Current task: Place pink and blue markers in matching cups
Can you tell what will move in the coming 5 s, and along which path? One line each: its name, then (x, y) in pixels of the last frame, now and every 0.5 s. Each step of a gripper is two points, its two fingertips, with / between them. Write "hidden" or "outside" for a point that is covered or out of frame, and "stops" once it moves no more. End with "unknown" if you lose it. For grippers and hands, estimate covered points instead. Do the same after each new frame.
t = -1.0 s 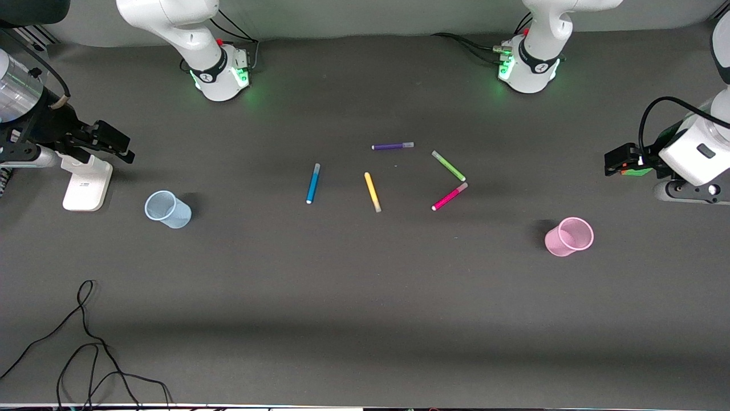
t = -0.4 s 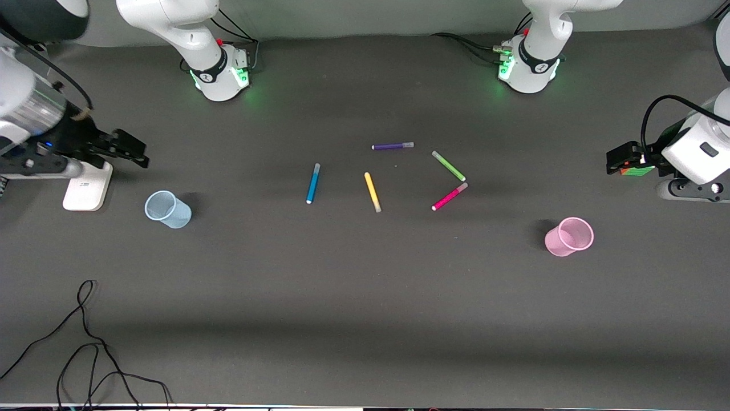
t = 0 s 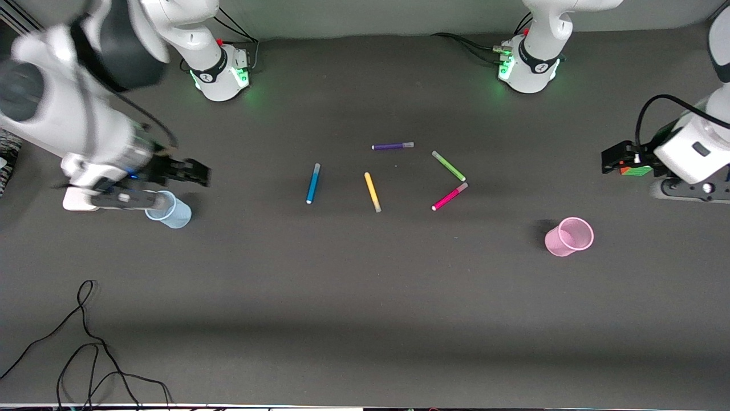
blue marker: (314, 184) (314, 184) (314, 184) (314, 184) (314, 184) (311, 184) (279, 189) (194, 204) (162, 209) (153, 210) (161, 210)
pink marker: (449, 196) (449, 196) (449, 196) (449, 196) (449, 196) (449, 196) (449, 196) (449, 196) (453, 200) (469, 207) (524, 205)
robot's left gripper: (605, 169)/(653, 172) (544, 146)/(586, 165) (482, 139)/(513, 166) (465, 163)/(492, 187) (459, 173)/(482, 194) (451, 182)/(471, 202) (449, 184)/(468, 202) (452, 188)/(463, 198) (455, 191)/(459, 195) (467, 195)/(471, 199) (525, 187)/(531, 191)
robot's right gripper: (167, 182)/(205, 182) (241, 189)/(274, 194) (285, 196)/(313, 204) (297, 193)/(322, 202) (302, 193)/(318, 199) (309, 196)/(314, 198) (277, 200)/(282, 202) (182, 219)/(189, 220) (139, 228)/(146, 228) (137, 220)/(144, 219) (149, 219)/(155, 219)

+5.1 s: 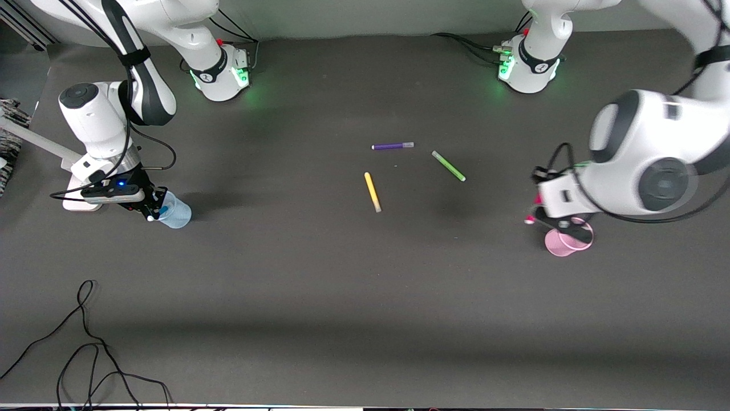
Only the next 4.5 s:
pink marker: (537, 203) (610, 202) (598, 209) (586, 215) (570, 231) stops
robot's left gripper: (540, 185)/(546, 188) (609, 182)/(616, 183) (608, 190)/(615, 191) (583, 205)/(590, 206) (575, 211)/(589, 212) (582, 226)/(619, 230) (606, 228)/(649, 231) (622, 207)/(668, 208) (609, 187)/(657, 189) (611, 183)/(659, 185)
robot's right gripper: (150, 219)/(157, 218) (137, 216)/(167, 214) (127, 215)/(161, 213) (119, 216)/(155, 214) (104, 190)/(141, 189) (75, 155)/(116, 152) (78, 160)/(120, 156) (70, 172)/(113, 169) (81, 184)/(122, 183) (78, 182)/(120, 181)

